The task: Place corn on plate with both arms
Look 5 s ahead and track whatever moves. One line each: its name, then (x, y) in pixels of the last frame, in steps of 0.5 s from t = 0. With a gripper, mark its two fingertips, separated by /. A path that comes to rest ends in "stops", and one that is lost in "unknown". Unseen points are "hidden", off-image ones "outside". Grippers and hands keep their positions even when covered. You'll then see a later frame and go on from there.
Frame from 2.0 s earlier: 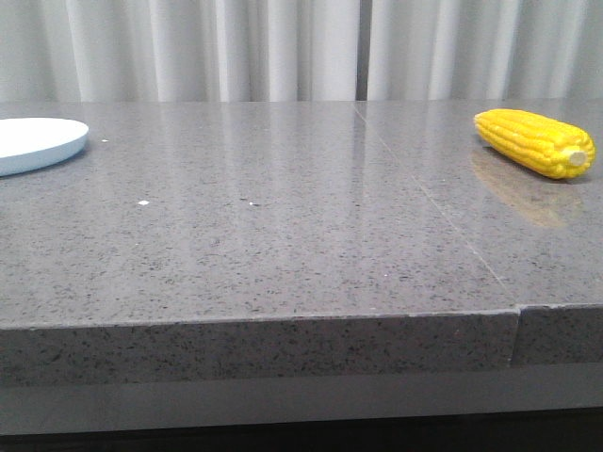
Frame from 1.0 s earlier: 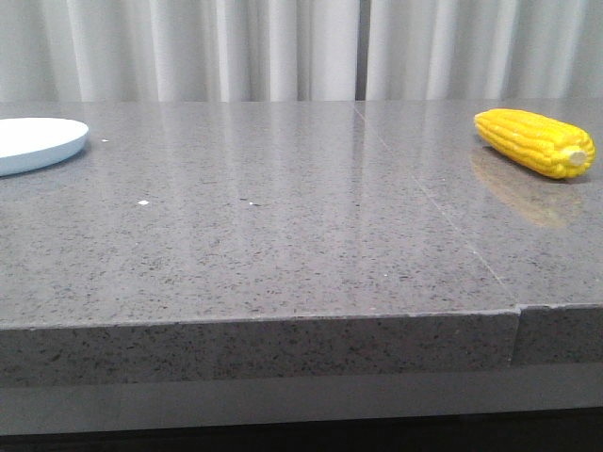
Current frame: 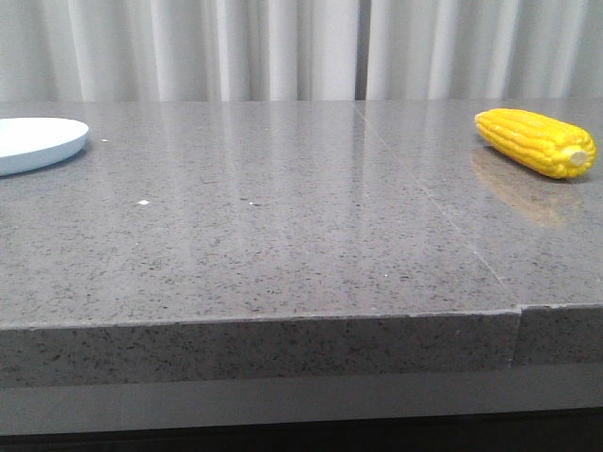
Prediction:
light blue plate: (2, 146) (2, 146) (2, 146) (2, 146) (2, 146) (2, 146) (2, 146) (2, 146) (23, 141) (129, 118) (235, 94)
robot's left gripper: outside outside outside outside outside outside outside outside outside outside (156, 40)/(157, 39)

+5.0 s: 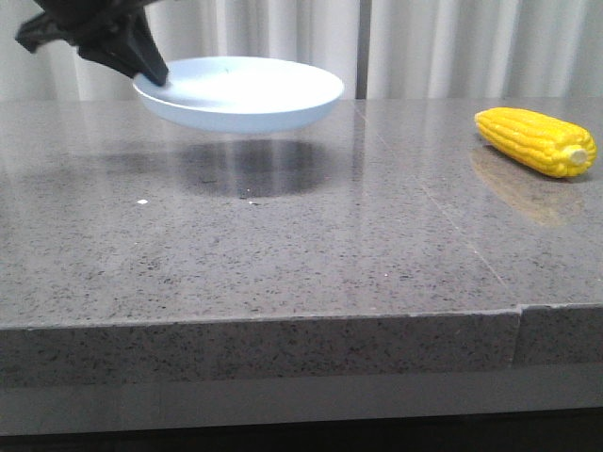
light blue plate: (238, 93) (259, 157) (263, 162) stops
yellow corn cob: (536, 142) (536, 142) (536, 142) (536, 142) (536, 142) (536, 142) (536, 142) (536, 142) (536, 142) (538, 142) (490, 57)
robot's left gripper: (159, 42)/(160, 41) (183, 99)/(191, 96) (154, 68)/(186, 59) outside outside outside outside stops
robot's right gripper: outside outside outside outside outside outside outside (578, 27)/outside (511, 100)/(577, 98) (505, 138)/(546, 137) (456, 60)/(495, 58)

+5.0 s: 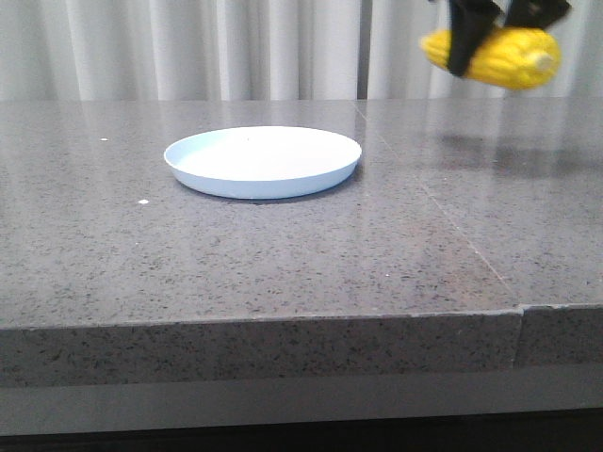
yellow corn cob: (493, 57) (323, 21) (301, 75) (282, 130) (275, 141) stops
robot's right gripper: (459, 63)/(498, 61) (286, 17)/(327, 22) (251, 103)/(290, 112) (244, 114)/(291, 125) outside outside outside outside outside stops

